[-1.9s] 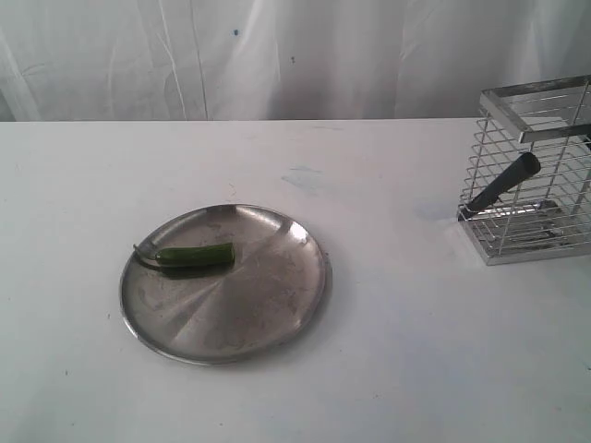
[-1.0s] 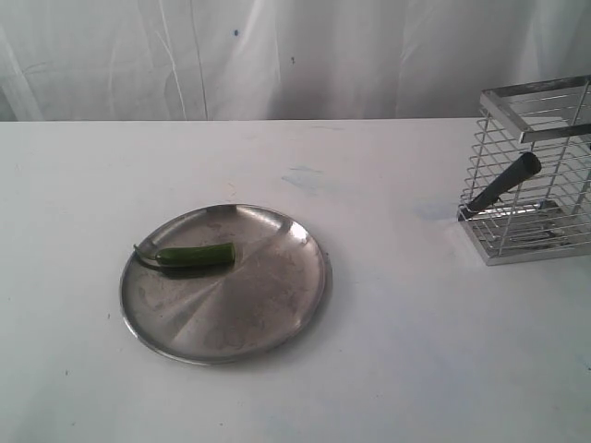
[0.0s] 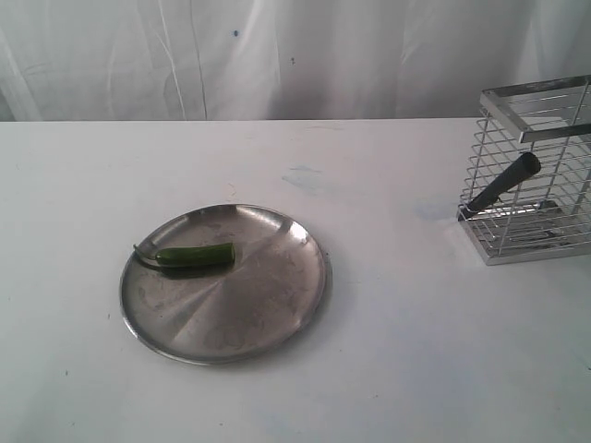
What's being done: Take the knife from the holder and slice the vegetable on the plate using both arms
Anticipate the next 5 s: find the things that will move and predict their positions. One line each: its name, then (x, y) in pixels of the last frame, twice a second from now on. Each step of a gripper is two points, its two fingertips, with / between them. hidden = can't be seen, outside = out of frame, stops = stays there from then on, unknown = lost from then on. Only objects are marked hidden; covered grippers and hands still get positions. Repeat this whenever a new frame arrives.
black knife: (500, 186) (500, 186) (500, 186) (500, 186) (504, 179) (526, 168) (493, 146) (405, 159) (329, 190) (308, 240) (298, 264)
robot's right gripper: outside (564, 280)/(565, 280) (488, 191)/(544, 185) (488, 190)/(523, 185) (508, 184)/(526, 181) (543, 159)/(563, 155) outside (439, 175)/(454, 179) (379, 183)/(389, 191) (358, 248)/(366, 248) (360, 263)/(369, 258)

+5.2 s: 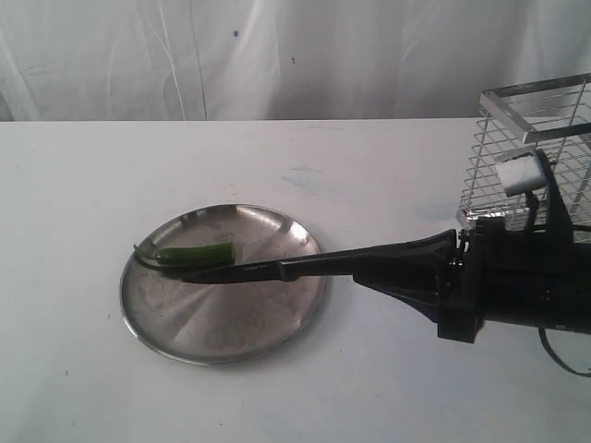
black knife: (297, 267) (298, 267) (298, 267) (303, 273) (306, 273) (306, 261) (277, 232) (236, 214) (237, 235) (263, 260) (273, 263)
robot's left gripper: outside outside outside outside outside (166, 312)/(168, 312) (186, 357)/(188, 357) (260, 315)/(263, 315) (269, 285)/(271, 285) (267, 244)/(269, 243) (278, 319)/(281, 320)
robot's right gripper: (352, 263)/(359, 256) (353, 263)/(360, 256) (353, 264)/(360, 258) (355, 270)/(362, 263) (354, 270)/(362, 263) (359, 268)/(368, 262) (312, 225)/(321, 218) (263, 213)/(276, 207) (263, 223)/(277, 217) (289, 272)/(303, 266) (301, 272)/(315, 267)

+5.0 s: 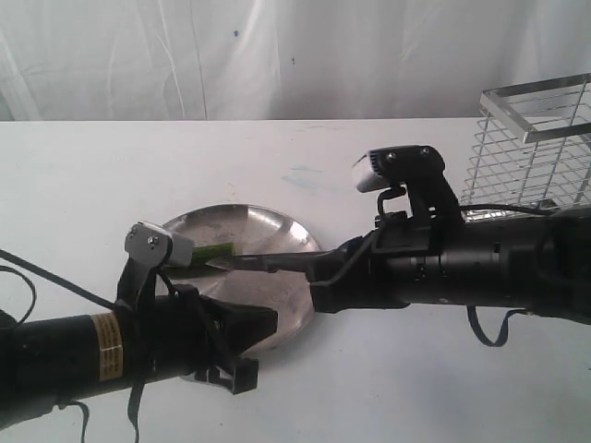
black knife: (273, 263) (269, 254) (264, 245) (272, 234) (299, 220) (284, 199) (284, 219) (287, 225) (289, 228) (289, 233) (262, 246)
green vegetable: (192, 256) (192, 256) (192, 256) (192, 256) (192, 256) (192, 256) (192, 256) (192, 257) (193, 259) (198, 265) (197, 269)
robot's left gripper: (278, 319)/(281, 320) (287, 301)/(290, 302) (282, 289)/(284, 290) (287, 295)/(289, 296) (206, 251)/(209, 251) (198, 171)/(200, 173) (202, 221)/(203, 224) (200, 238)/(215, 279) (195, 238)/(207, 259) (204, 258)/(219, 274) (201, 244)/(223, 268)
robot's right gripper: (301, 272)/(315, 267) (278, 280)/(291, 274) (272, 323)/(285, 318) (265, 324)/(278, 320) (304, 310)/(318, 308) (251, 282)/(266, 283) (291, 311)/(306, 308) (304, 301)/(319, 299) (305, 304)/(320, 302) (305, 305)/(320, 303) (298, 333)/(313, 329)

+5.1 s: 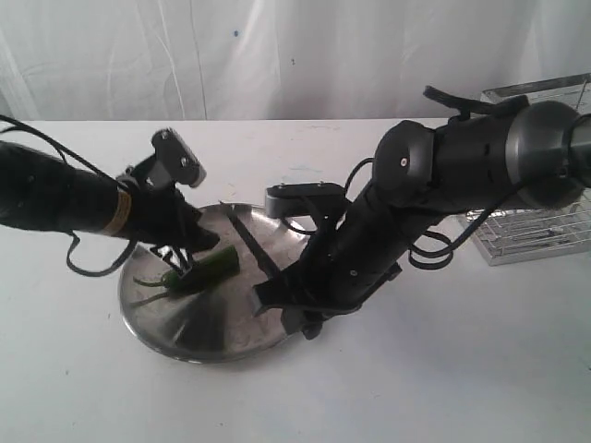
black knife: (256, 249) (242, 268) (250, 272) (250, 272) (250, 272) (250, 273) (245, 276) (244, 278) (245, 278) stops
robot's left gripper: (202, 219)/(225, 243) (191, 176)/(193, 178) (200, 177)/(202, 178) (210, 193)/(212, 194) (231, 203)/(234, 204) (241, 221)/(243, 222) (232, 242)/(234, 243) (240, 219)/(242, 220) (253, 226)/(255, 226) (266, 251)/(268, 251) (279, 229)/(281, 229)
robot's right gripper: (283, 329)/(299, 325) (267, 348)/(284, 343) (272, 351)/(288, 346) (272, 352)/(289, 347) (272, 352)/(289, 347) (272, 352)/(289, 347) (272, 352)/(288, 347) (272, 352)/(288, 347) (272, 352)/(288, 348) (271, 349)/(287, 345) (270, 347)/(286, 343)

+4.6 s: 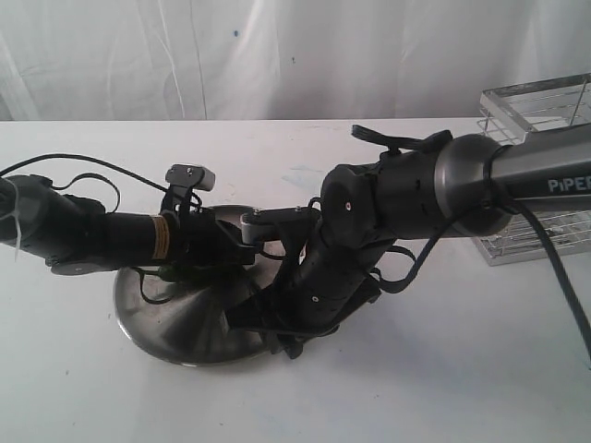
black knife: (248, 280) (249, 281) (247, 288) (259, 293) (262, 291) (245, 287) (226, 275) (226, 261) (230, 263) (230, 267) (233, 275)
robot's left gripper: (267, 250)/(269, 250) (279, 235)/(281, 235) (262, 268)/(263, 268) (255, 262)/(257, 263) (226, 171)/(228, 170) (187, 167)/(188, 166) outside (113, 207)/(116, 207) (139, 222)/(142, 221) (162, 215)/(164, 215) (162, 215)/(164, 215)
robot's right gripper: (271, 349)/(287, 345) (270, 347)/(286, 343) (270, 352)/(286, 348) (282, 381)/(299, 376) (283, 377)/(300, 373) (273, 361)/(291, 355) (248, 367)/(266, 360) (233, 320)/(251, 316) (239, 335)/(257, 331) (237, 340)/(255, 335) (240, 348)/(258, 344)

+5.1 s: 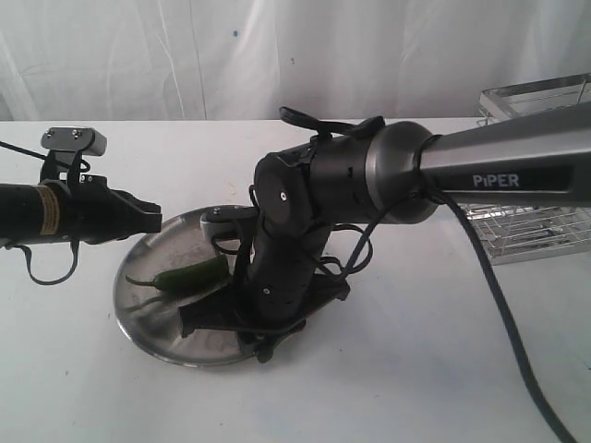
black knife: (236, 281) (236, 280) (231, 272) (232, 277) (232, 278) (232, 278) (232, 278) (232, 279) (233, 283) (241, 297) (243, 301)
green vegetable: (187, 275) (187, 275) (187, 272) (187, 272) (187, 272) (187, 272) (187, 272) (187, 273) (187, 277) (193, 290) (195, 293)
round metal plate: (218, 285) (218, 285) (218, 285) (218, 285) (218, 285) (218, 285) (218, 285) (217, 286) (216, 289) (218, 297) (219, 299)
robot's left gripper: (162, 215)/(165, 214) (170, 209)/(172, 209) (178, 204)/(181, 204) (179, 204)/(181, 204) (188, 198)/(190, 198) (201, 197)/(203, 196) (222, 202)/(224, 202) (226, 212)/(228, 212) (220, 243)/(222, 243) (217, 242)/(219, 243) (227, 223)/(229, 223)
robot's right gripper: (243, 354)/(260, 349) (241, 351)/(258, 346) (234, 341)/(252, 337) (236, 347)/(254, 344) (235, 347)/(252, 344) (235, 347)/(252, 344) (235, 348)/(253, 344) (236, 349)/(254, 346) (240, 354)/(257, 351) (258, 383)/(276, 377) (258, 383)/(276, 378)

